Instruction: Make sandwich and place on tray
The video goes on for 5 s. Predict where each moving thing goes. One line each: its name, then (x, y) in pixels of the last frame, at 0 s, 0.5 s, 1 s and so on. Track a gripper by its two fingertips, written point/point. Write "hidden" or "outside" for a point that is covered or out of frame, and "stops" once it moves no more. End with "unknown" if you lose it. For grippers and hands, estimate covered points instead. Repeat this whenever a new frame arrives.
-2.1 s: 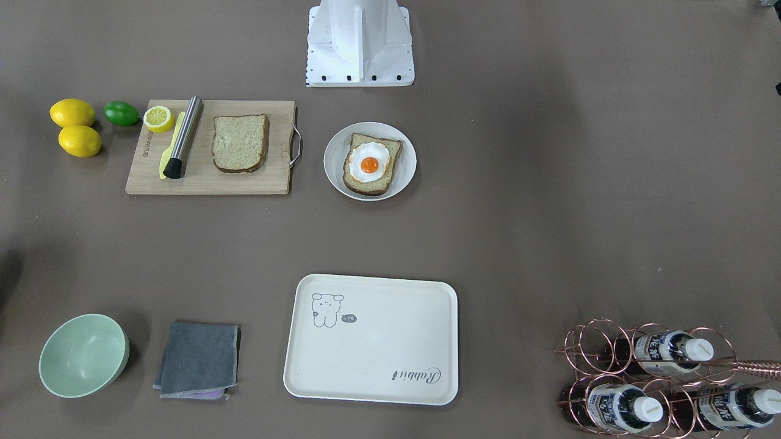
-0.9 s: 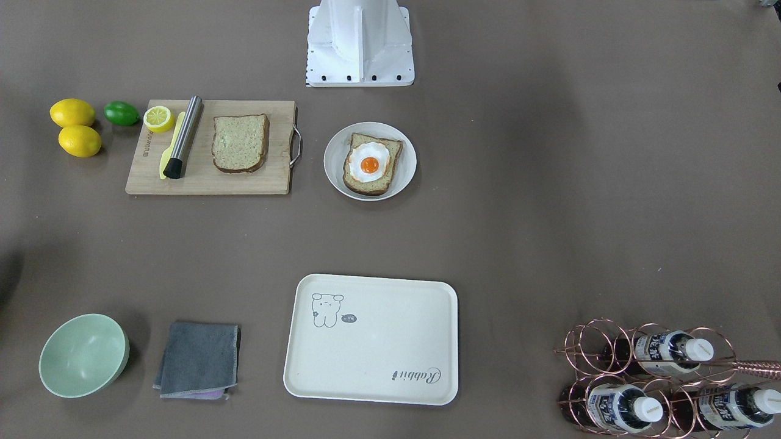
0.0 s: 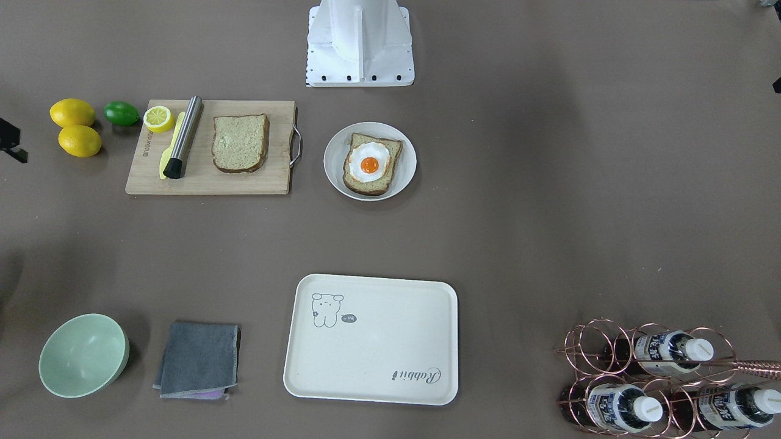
plain bread slice: (240, 143) (240, 143) (240, 143) (240, 143) (244, 142) (280, 140) (316, 138) (342, 143) (361, 156) (374, 164) (374, 163)
robot's left gripper: outside/(773, 91) outside/(772, 93) outside/(773, 98) outside/(773, 99) outside/(773, 98) outside/(773, 98) outside/(771, 96) outside/(771, 96) outside/(770, 96) outside/(760, 104) (701, 142)/(660, 137)
robot's right gripper: (26, 158)/outside (140, 131)/(95, 140) (216, 135)/(177, 141) (235, 137)/(202, 142) (236, 141)/(218, 144) (246, 135)/(242, 136) (298, 128)/(296, 128) (339, 130)/(338, 130) (359, 145)/(356, 145) (365, 145)/(348, 147) (349, 129)/(314, 133)

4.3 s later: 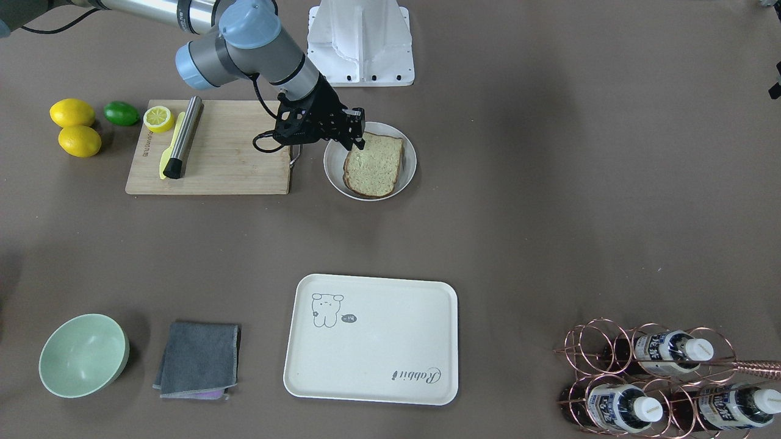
plain bread slice: (373, 165) (374, 164) (374, 163) (375, 162) (375, 162) (375, 162) (375, 162) (373, 162) (372, 165) (377, 216) (383, 276)
round white plate: (370, 161) (370, 161) (370, 161) (370, 161) (370, 161) (370, 161) (370, 161) (369, 162) (368, 167) (373, 216) (379, 274)
bread slice with fried egg: (372, 165) (372, 165) (372, 165) (372, 165) (372, 165) (372, 165) (372, 165) (371, 166) (369, 170) (375, 220) (380, 279)
robot's left gripper: outside/(769, 98) (736, 134)/(693, 131) (618, 151)/(578, 146) (502, 159)/(463, 155) (451, 164)/(419, 159) (433, 168)/(408, 163) (425, 168)/(405, 163) (414, 166)/(408, 165) (410, 171)/(409, 171) (420, 199)/(419, 199) (431, 267)/(430, 267)
robot's right gripper: (360, 148)/(354, 149) (360, 131)/(328, 135) (307, 139)/(272, 142) (210, 152)/(173, 158) (123, 151)/(85, 159) (68, 151)/(26, 161) (41, 152)/outside stops

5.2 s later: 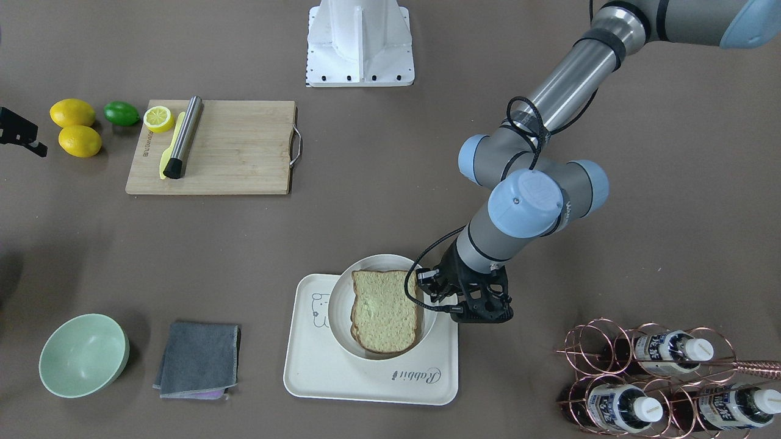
plain bread slice: (386, 311) (380, 330) (377, 339) stops
round white plate: (383, 306) (377, 323) (373, 332) stops
bread slice with fried egg: (383, 312) (377, 326) (375, 333) stops
robot's left gripper: (433, 298)/(432, 298) (431, 325)/(430, 325) (429, 326)/(411, 326) (463, 297)/(418, 296) (529, 241)/(487, 237) (643, 179)/(598, 168) (768, 159)/(716, 143) outside outside outside outside
robot's right gripper: (43, 153)/outside (42, 154)/outside (41, 153)/outside (42, 153)/outside (40, 154)/outside (20, 158)/outside outside outside outside outside outside

